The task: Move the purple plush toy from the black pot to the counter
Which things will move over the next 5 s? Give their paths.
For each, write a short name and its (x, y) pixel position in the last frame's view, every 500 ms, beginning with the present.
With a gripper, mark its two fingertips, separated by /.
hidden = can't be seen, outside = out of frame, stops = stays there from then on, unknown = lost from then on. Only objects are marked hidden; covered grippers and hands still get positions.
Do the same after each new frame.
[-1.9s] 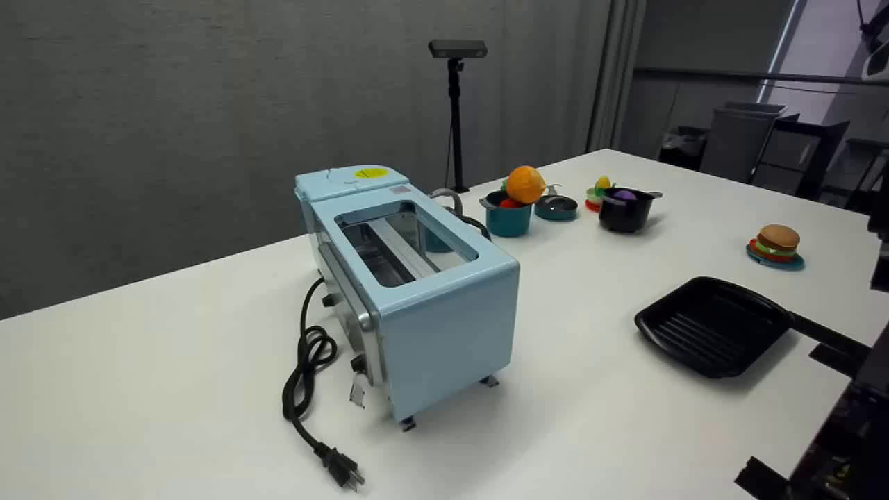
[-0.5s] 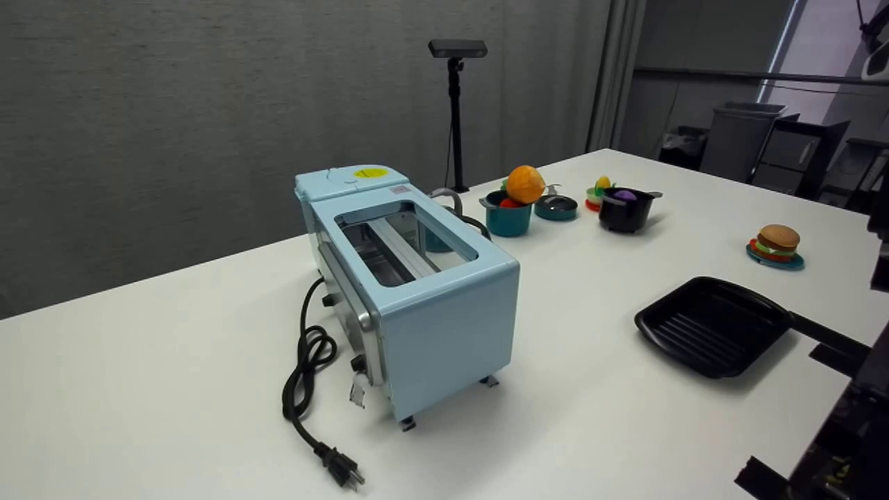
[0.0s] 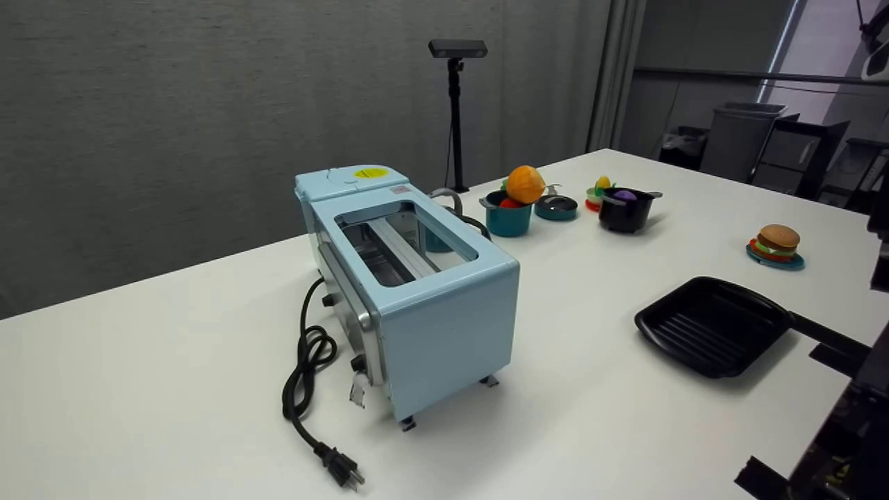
gripper: outside outside/(883, 283) (883, 229)/(829, 237) (788, 194)/(734, 197) (741, 187)/(688, 188) (740, 186)/(688, 187) (709, 189)/(658, 188) (668, 182)/(620, 179) (644, 170)/(601, 166) (647, 163)/(607, 160) (662, 169)/(622, 167)

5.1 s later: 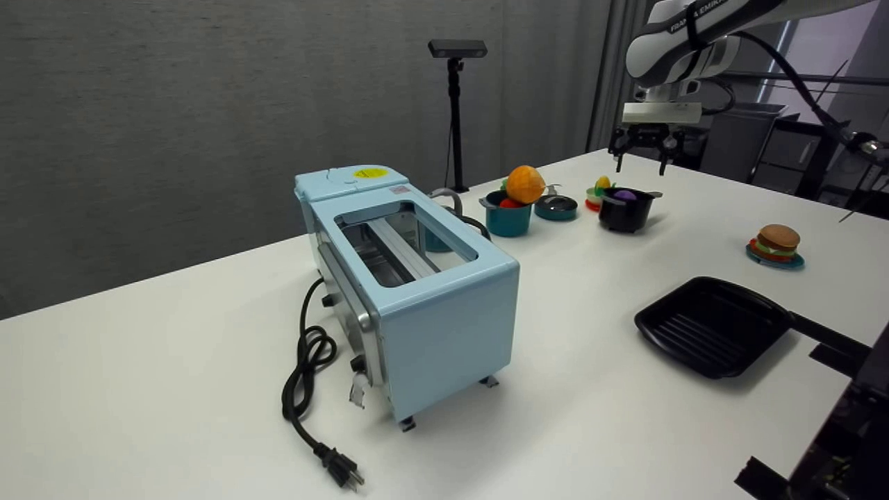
purple plush toy: (625, 204) (625, 204) (625, 204) (625, 204) (625, 204) (623, 201) (620, 195) (599, 165) (567, 153) (568, 162) (588, 197)
gripper: (662, 172)/(622, 170) (659, 184)/(619, 182) (660, 195)/(620, 194) (654, 195)/(615, 195) (646, 193)/(608, 194) (640, 200)/(614, 200) (626, 190)/(620, 190) (606, 157)/(603, 156) (574, 144)/(571, 143) (575, 153)/(572, 153) (593, 188)/(591, 188)

